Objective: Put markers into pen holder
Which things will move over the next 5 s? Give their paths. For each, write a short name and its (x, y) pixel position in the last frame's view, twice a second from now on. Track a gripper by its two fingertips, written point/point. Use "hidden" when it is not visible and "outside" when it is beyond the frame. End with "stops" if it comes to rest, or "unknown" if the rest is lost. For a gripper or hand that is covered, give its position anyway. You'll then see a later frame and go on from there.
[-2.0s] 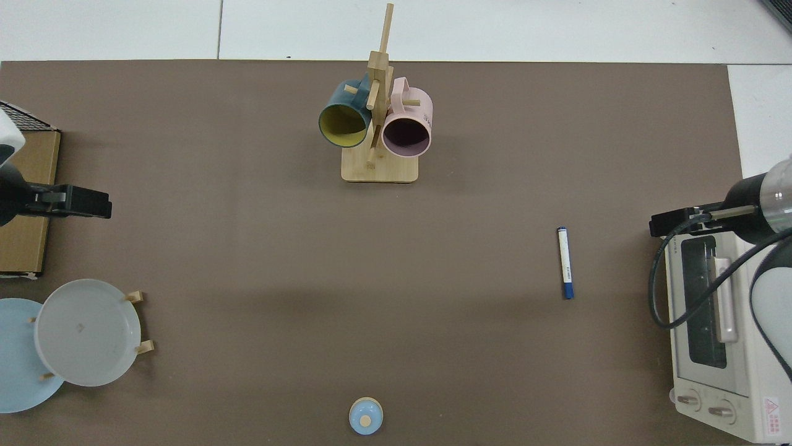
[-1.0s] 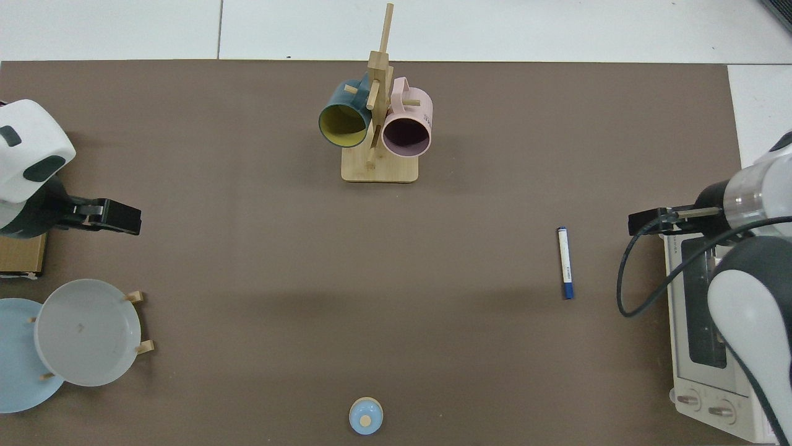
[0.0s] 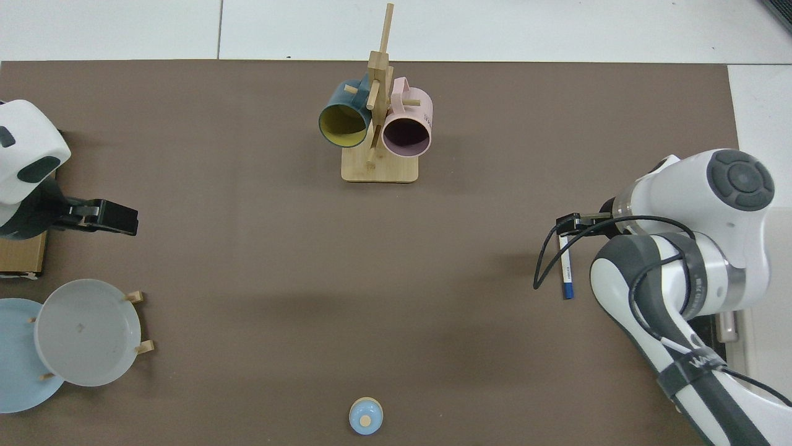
white marker with blue cap: (566, 263) hidden hidden (511, 266) (497, 271) (466, 255) (408, 243) (376, 237) (373, 235) (375, 235) (335, 229)
robot's left gripper: (122, 229)/(53, 224) (132, 236)/(65, 230) (151, 239)/(84, 230) (155, 241)/(88, 232) (170, 261)/(117, 232) (211, 279)/(189, 225) (297, 280)/(290, 215) (328, 278)/(324, 215) (351, 252)/(349, 222) (355, 242)/(354, 230) (315, 235)/(313, 223)
robot's right gripper: (583, 246)/(540, 243) (575, 251)/(538, 247) (561, 245)/(553, 244) (536, 243)/(529, 240) (497, 258)/(490, 251) (472, 244)/(467, 235) (405, 248)/(403, 237) (397, 243)/(396, 232) (398, 242)/(397, 232) (403, 243)/(401, 232) (544, 244)/(506, 203)

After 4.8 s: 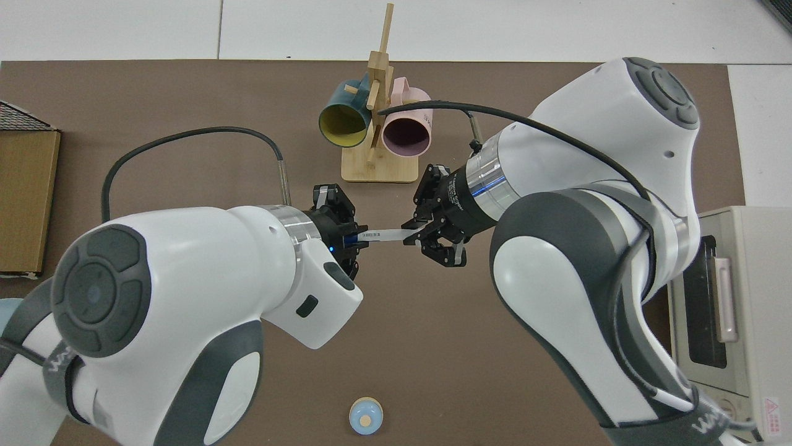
white marker with blue cap: (376, 235) (284, 221) (205, 220) (82, 211) (0, 203) hidden hidden hidden hidden hidden hidden
robot's left gripper: (346, 242)/(345, 230) (242, 227)/(240, 216) (81, 224)/(80, 212) outside outside outside outside outside outside outside outside
robot's right gripper: (459, 252)/(444, 221) (621, 217)/(557, 199) (697, 190)/(633, 201) (706, 197)/(640, 203) stops

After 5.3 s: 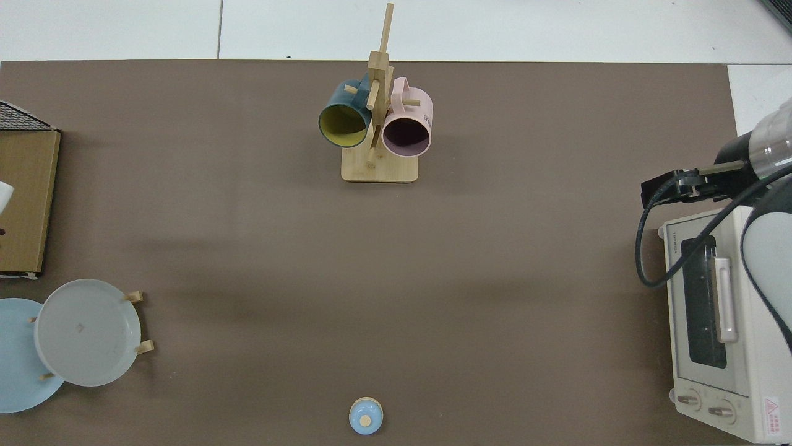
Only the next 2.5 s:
robot's left gripper: outside (103, 235)/(50, 204) (134, 232)/(72, 230) (109, 229)/(42, 229) (93, 236)/(23, 238) (91, 218)/(21, 217)

